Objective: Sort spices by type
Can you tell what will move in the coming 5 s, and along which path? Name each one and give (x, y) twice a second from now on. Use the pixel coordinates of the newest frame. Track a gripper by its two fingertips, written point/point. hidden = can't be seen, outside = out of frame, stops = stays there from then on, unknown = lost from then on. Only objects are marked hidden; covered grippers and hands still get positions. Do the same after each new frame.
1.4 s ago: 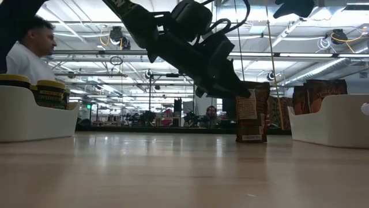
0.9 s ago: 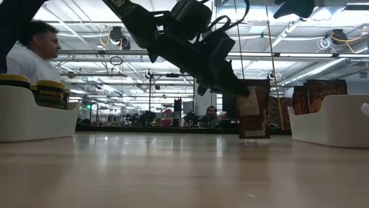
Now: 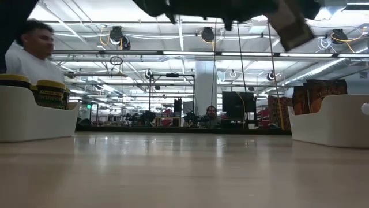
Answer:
brown spice pouch: (287, 20) (336, 29) (348, 68) (348, 85) (348, 103) (348, 107) stops
robot's left gripper: (275, 5)/(275, 5) (324, 10)/(324, 10) (335, 49)/(335, 49) (330, 79)/(330, 79) (328, 79)/(335, 77) (323, 47)/(331, 42) (280, 23)/(284, 14) (227, 5)/outside (170, 8)/(171, 6) (125, 15)/(124, 15) (104, 28)/(104, 28)
robot's right gripper: (278, 14)/(279, 24) (276, 14)/(279, 24) (280, 10)/(284, 21) (280, 10)/(284, 21) (280, 10)/(284, 21) (280, 10)/(283, 21) (285, 2)/(287, 14) outside outside/(209, 2) (206, 6)/(206, 6) (231, 33)/(231, 33)

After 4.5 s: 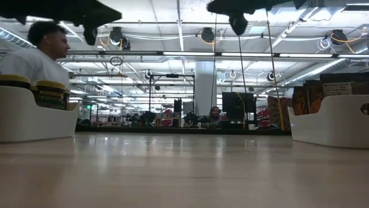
robot's left gripper: (125, 15)/(124, 15) (104, 28)/(104, 28) (100, 43)/(100, 42) (100, 48)/(100, 48) stops
robot's right gripper: (206, 6)/(206, 6) (231, 33)/(231, 33) (249, 52)/(249, 52) (264, 72)/(264, 72) (277, 76)/(277, 76) (277, 68)/(277, 68) stops

